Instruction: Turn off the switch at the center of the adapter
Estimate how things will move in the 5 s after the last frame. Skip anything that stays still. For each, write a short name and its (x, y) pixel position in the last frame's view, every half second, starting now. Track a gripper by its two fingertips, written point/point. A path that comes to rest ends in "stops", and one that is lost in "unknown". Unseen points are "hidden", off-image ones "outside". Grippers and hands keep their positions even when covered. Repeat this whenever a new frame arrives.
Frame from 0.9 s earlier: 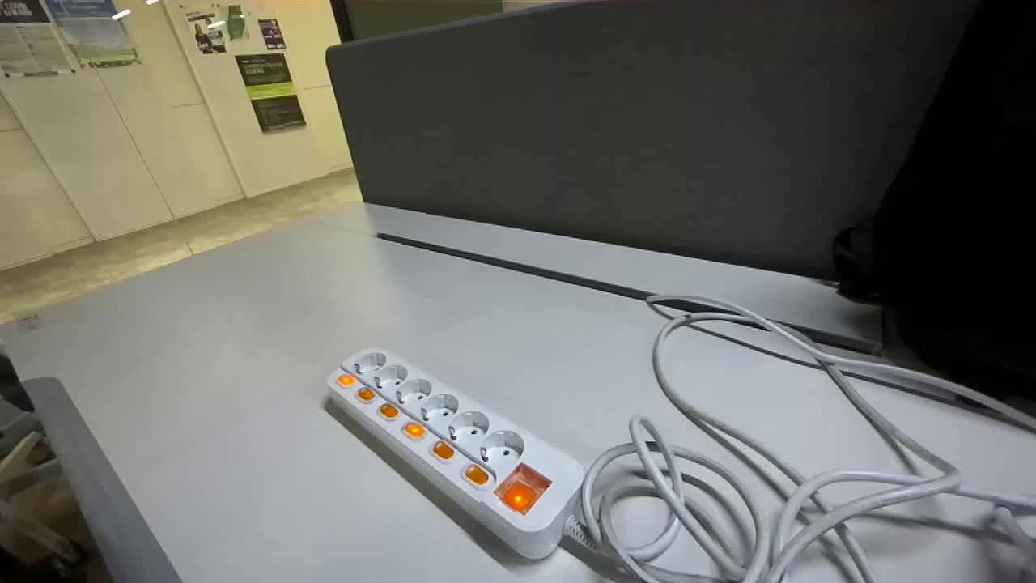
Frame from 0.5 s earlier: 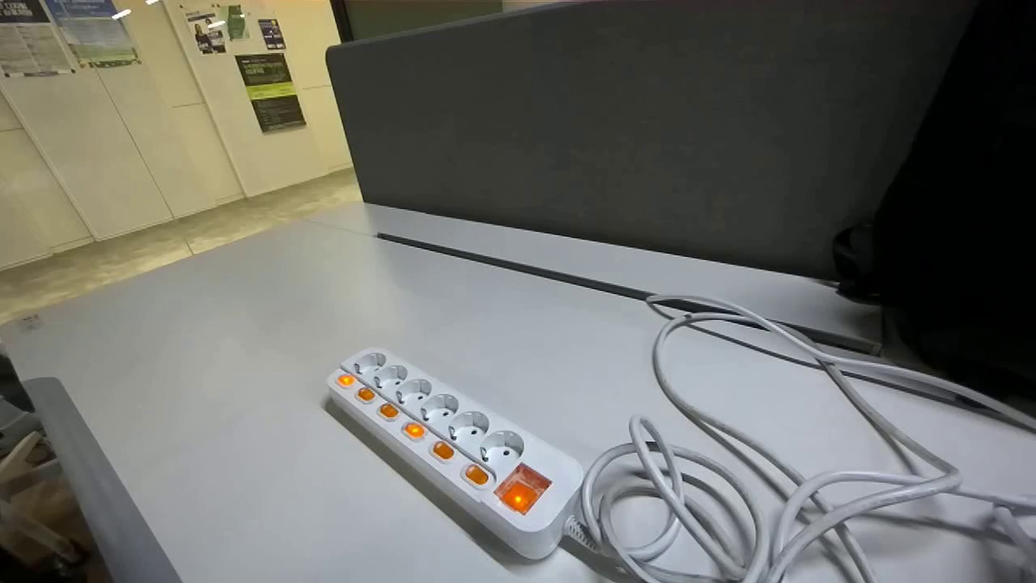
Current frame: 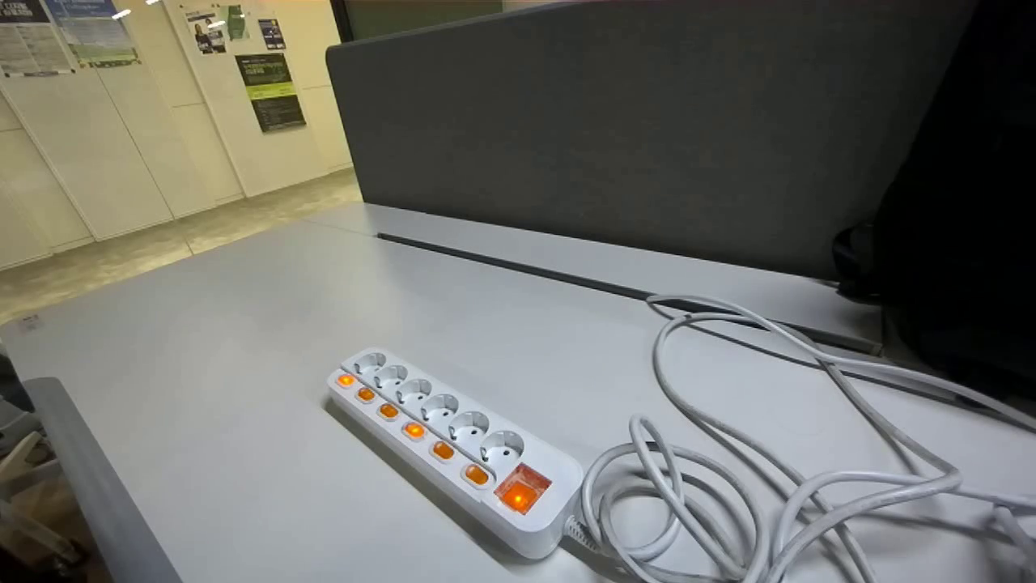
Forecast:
black two-finger robot gripper: outside outside (267, 196)/(372, 191) (337, 284)/(382, 283) (375, 368)/(387, 368) (378, 400)/(389, 400) (383, 392)/(393, 392) (401, 383)/(409, 383) (416, 397)/(424, 397) (409, 422)/(417, 422) (398, 439)/(406, 441)

